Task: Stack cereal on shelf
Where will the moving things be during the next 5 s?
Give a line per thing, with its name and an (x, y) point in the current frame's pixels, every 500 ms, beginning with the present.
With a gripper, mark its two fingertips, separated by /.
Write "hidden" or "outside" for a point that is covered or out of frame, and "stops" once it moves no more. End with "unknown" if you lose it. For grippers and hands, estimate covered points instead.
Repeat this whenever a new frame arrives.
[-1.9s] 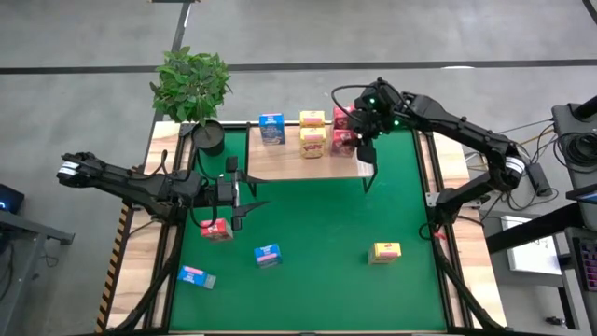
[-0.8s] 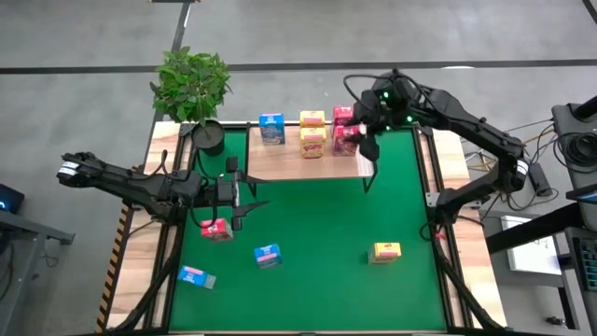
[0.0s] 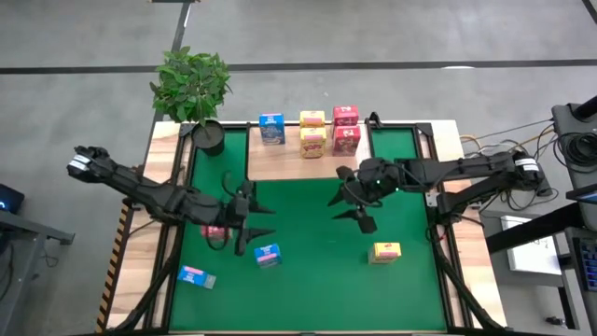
blue cereal box: (268, 256) (268, 256) (268, 256) (268, 256) (268, 256) (270, 254) (283, 252) (279, 220) (278, 175) (275, 154) (273, 147)
robot's left gripper: (276, 213)/(275, 229) (267, 242)/(269, 258) (266, 245)/(269, 265) (266, 242)/(269, 261) (266, 245)/(268, 259) (267, 246)/(268, 258) (281, 243)/(279, 256) (280, 211)/(277, 223) (280, 169)/(278, 180) (274, 146)/(273, 157) (271, 135)/(270, 146)
robot's right gripper: (331, 217)/(327, 206) (328, 225)/(324, 215) (330, 230)/(325, 220) stops

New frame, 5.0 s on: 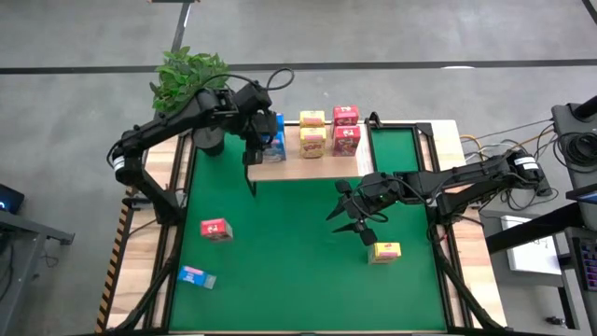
robot's left gripper: (271, 135)/(270, 146) (273, 134)/(272, 145) (271, 136)/(271, 147) (271, 134)/(271, 145) (272, 132)/(271, 146) (268, 130)/(268, 145) (261, 131)/(261, 148) (253, 134)/(254, 139) (259, 139)/(260, 142) (256, 139)/(256, 142) (270, 158)/(270, 161)

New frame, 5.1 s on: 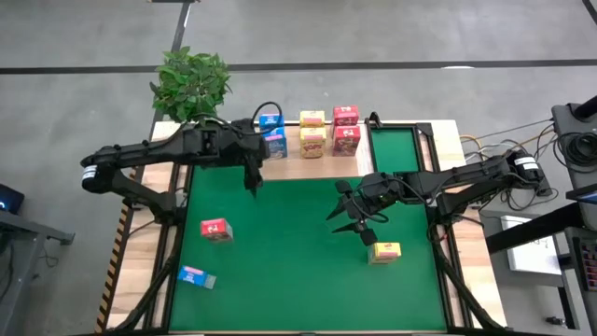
red cereal box: (216, 230) (216, 230) (216, 230) (216, 230) (216, 230) hidden (216, 230) (216, 230) (219, 230) (251, 229) (268, 221)
robot's left gripper: (268, 152)/(269, 155) (267, 147)/(267, 150) (264, 143)/(265, 145) (268, 151)/(269, 154) (248, 213)/(248, 216) (219, 230)/(221, 238) (213, 216)/(217, 235) (217, 218)/(220, 234) (220, 223)/(222, 232) (240, 224)/(242, 234) (254, 216)/(256, 227)

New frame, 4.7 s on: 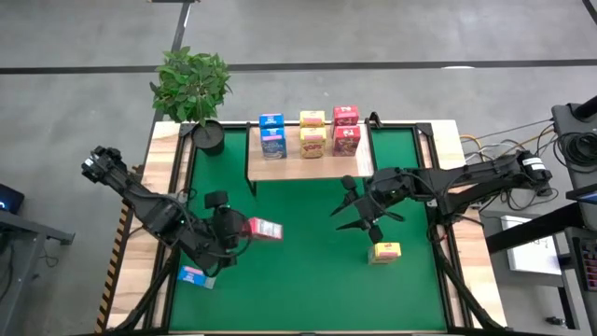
red cereal box: (263, 229) (271, 215) (279, 202) (286, 189) (293, 166) (287, 166) (289, 171) (294, 175) stops
robot's left gripper: (249, 220)/(251, 231) (255, 215)/(258, 226) (262, 206)/(265, 217) (269, 184)/(273, 194) (279, 158)/(283, 168) (270, 157)/(274, 167) (278, 163)/(281, 173) (286, 165)/(288, 175) stops
robot's right gripper: (335, 228)/(330, 217) (337, 228)/(331, 217) (340, 231)/(334, 220) (344, 232)/(338, 221) stops

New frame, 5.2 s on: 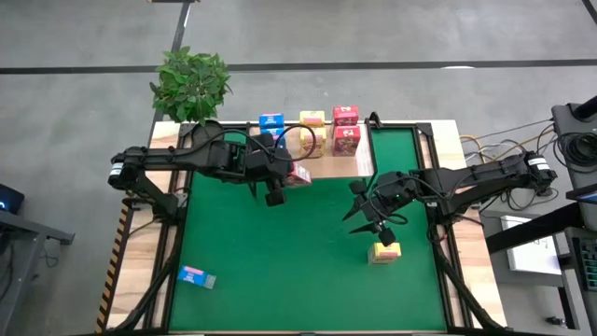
red cereal box: (294, 173) (295, 173) (299, 171) (304, 164) (308, 163) (312, 162) (316, 158) (318, 158) (322, 157) (326, 156) (328, 156)
robot's left gripper: (286, 163)/(289, 173) (287, 163)/(289, 173) (292, 163)/(294, 172) (293, 154)/(296, 163) (298, 152)/(301, 162) (302, 150)/(304, 159) (307, 147)/(310, 157) (309, 144)/(313, 157) (310, 151)/(314, 165) (309, 185)/(311, 200) (279, 181)/(282, 196)
robot's right gripper: (348, 233)/(342, 222) (348, 233)/(342, 222) (348, 233)/(342, 222) (349, 233)/(343, 223) (349, 233)/(343, 223) (349, 233)/(343, 223) (349, 233)/(343, 223) (349, 233)/(343, 223) (349, 233)/(343, 223) (347, 232)/(341, 222) (332, 179)/(335, 168)

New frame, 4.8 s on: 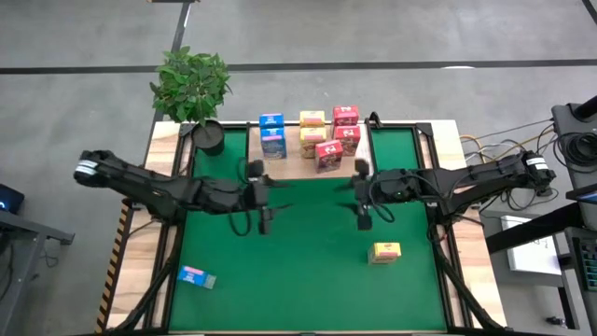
red cereal box: (328, 156) (328, 156) (328, 156) (328, 157) (328, 158) (331, 160) (340, 161) (349, 162) stops
robot's left gripper: (292, 185)/(294, 201) (268, 178)/(271, 193) stops
robot's right gripper: (333, 204)/(332, 193) (333, 160)/(336, 149) (328, 155)/(330, 139) (326, 157)/(326, 136) (328, 158)/(328, 142) (328, 157)/(328, 146) (342, 158)/(343, 146) (349, 159)/(350, 148) stops

